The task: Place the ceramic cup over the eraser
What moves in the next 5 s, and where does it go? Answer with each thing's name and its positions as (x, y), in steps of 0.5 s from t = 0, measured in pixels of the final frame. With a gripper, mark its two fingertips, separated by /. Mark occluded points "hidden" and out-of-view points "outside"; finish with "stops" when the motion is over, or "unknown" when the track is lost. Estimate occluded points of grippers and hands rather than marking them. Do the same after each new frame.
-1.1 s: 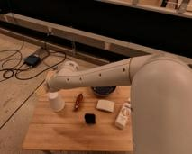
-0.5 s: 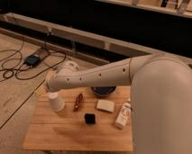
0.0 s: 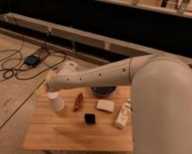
robot's right gripper: (37, 95)/(57, 86) (37, 95)/(57, 86) (37, 95)/(57, 86) (38, 95)/(58, 86) (44, 99)/(61, 88) (44, 100)/(61, 89) (42, 102)/(58, 90) (43, 104)/(59, 91) (45, 104)/(60, 92) (50, 102)/(55, 97) (52, 96)/(53, 95)

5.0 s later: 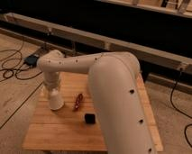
white cup: (56, 100) (59, 97) (63, 94) (69, 103) (76, 110) (81, 113) (86, 116) (90, 116) (90, 118) (91, 119) (91, 120)
robot's right gripper: (52, 96)/(53, 95) (57, 85)/(58, 84) (59, 88)/(61, 87) (65, 96)/(66, 96) (72, 102)/(73, 101) (77, 105)/(79, 105) (82, 108)/(83, 107) (86, 108)/(88, 108) (86, 111)/(89, 110) (81, 115)/(97, 109) (79, 117)/(102, 109)

